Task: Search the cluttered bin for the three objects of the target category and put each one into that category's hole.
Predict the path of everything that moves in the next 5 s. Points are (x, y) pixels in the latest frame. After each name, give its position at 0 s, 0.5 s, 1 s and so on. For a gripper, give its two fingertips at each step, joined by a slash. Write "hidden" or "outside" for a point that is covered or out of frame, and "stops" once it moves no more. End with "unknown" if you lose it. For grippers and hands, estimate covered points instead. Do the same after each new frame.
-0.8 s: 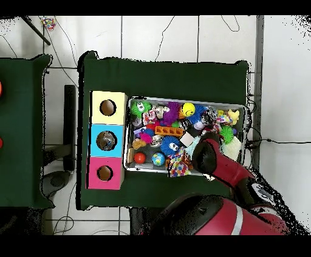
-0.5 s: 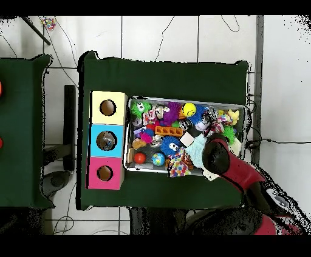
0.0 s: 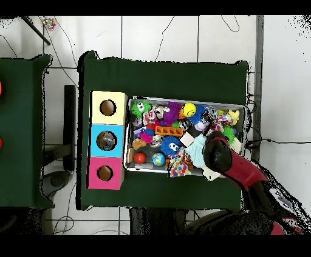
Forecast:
white baseball: (201, 125) (200, 126) (199, 128) (198, 129) (197, 131) stops
green spiky ball: (227, 133) (227, 133) (226, 134) (225, 134) (224, 135) stops
small polka-dot cloth: (222, 120) (221, 121) (220, 122) (220, 123) (220, 125) (220, 127) stops
light blue cloth: (197, 151) (197, 152) (196, 153) (196, 155) (195, 156) (195, 157) stops
gripper: (212, 127)/(220, 131) (212, 127)/(219, 131) (209, 131)/(217, 133) (207, 132)/(216, 133) (205, 134)/(214, 135) (205, 137)/(214, 137) stops

